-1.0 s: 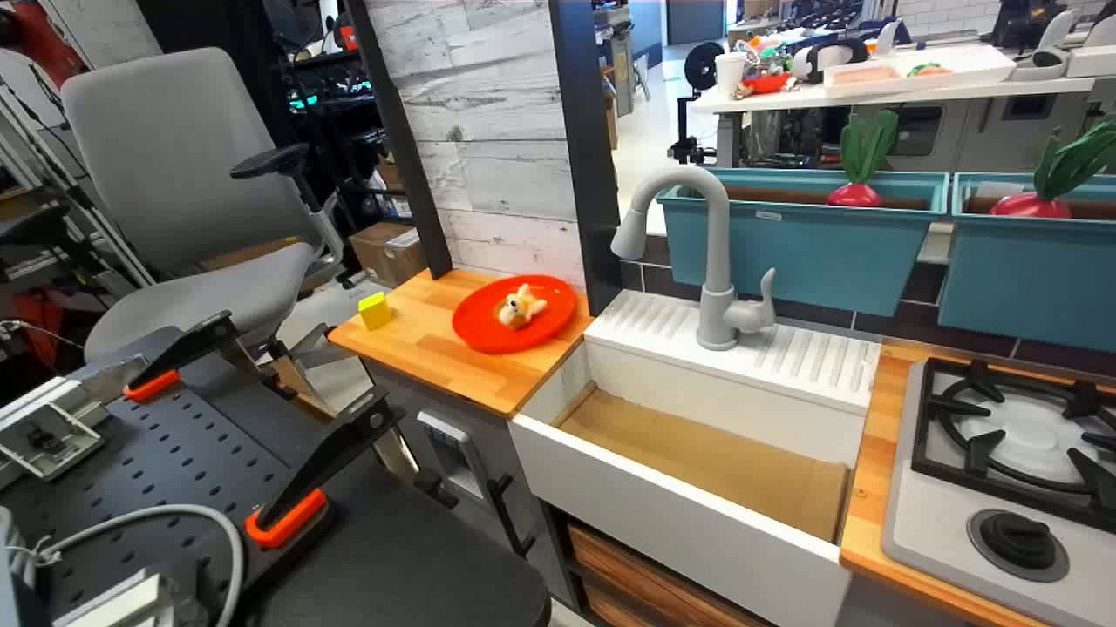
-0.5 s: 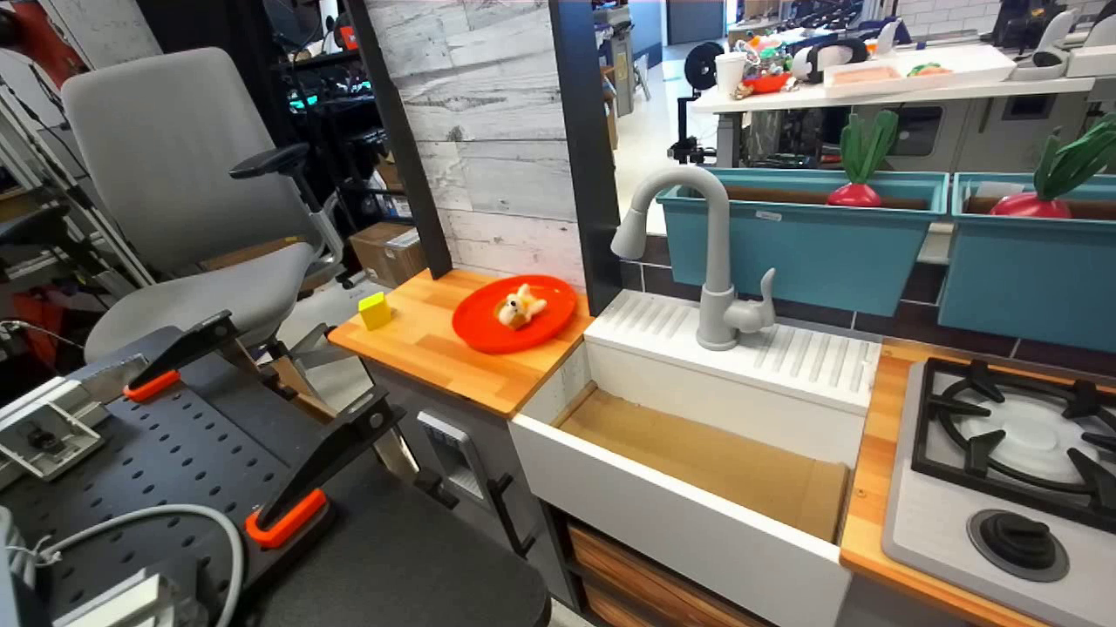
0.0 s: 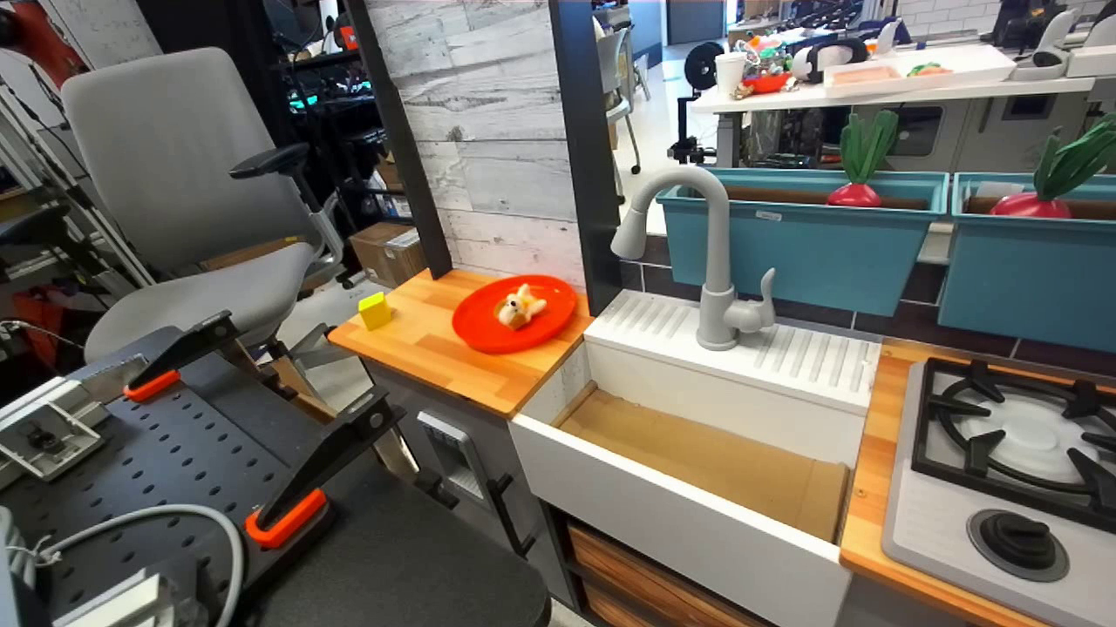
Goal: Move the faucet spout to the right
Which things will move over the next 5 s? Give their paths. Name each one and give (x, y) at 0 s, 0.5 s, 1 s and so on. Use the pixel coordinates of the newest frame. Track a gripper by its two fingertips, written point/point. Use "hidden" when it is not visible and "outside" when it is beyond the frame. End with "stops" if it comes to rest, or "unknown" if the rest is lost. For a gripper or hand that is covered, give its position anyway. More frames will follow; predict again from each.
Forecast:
gripper: outside outside outside (463, 32)/(442, 17) (565, 122)/(550, 82) (626, 160)/(611, 114) (647, 196)/(633, 148) (649, 211)/(641, 182) (650, 210)/(646, 197) (652, 214)/(646, 203) (661, 220)/(651, 209)

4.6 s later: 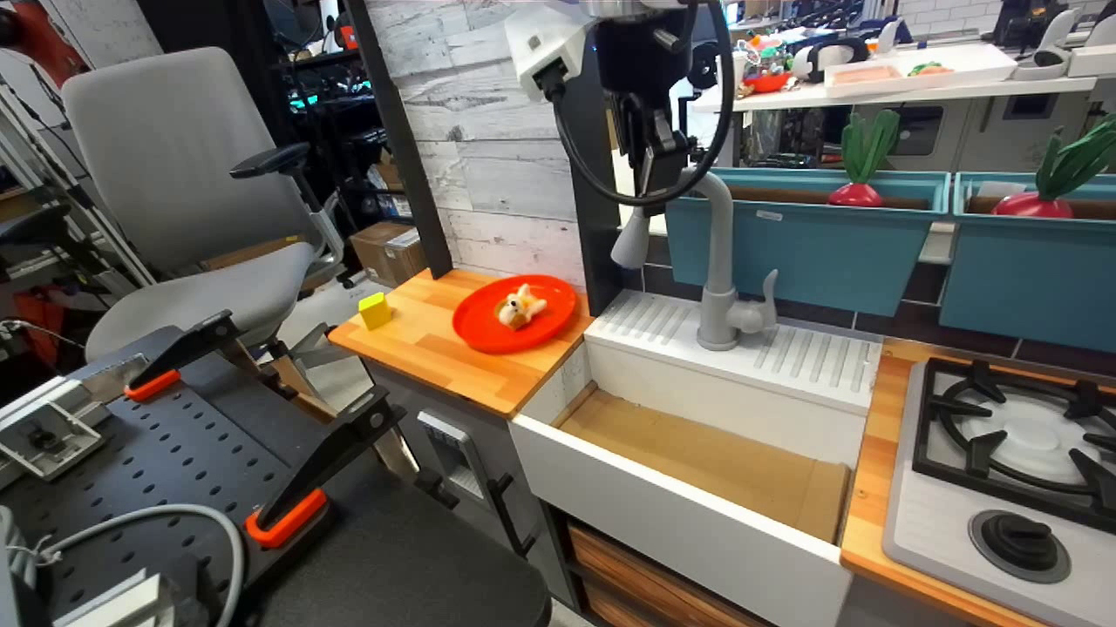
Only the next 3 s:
gripper: (654, 215)/(647, 204) (664, 221)/(653, 211) (676, 226)/(662, 218) (684, 228)/(668, 221) (711, 238)/(671, 223) (740, 248)/(669, 222) (742, 232)/(665, 211)

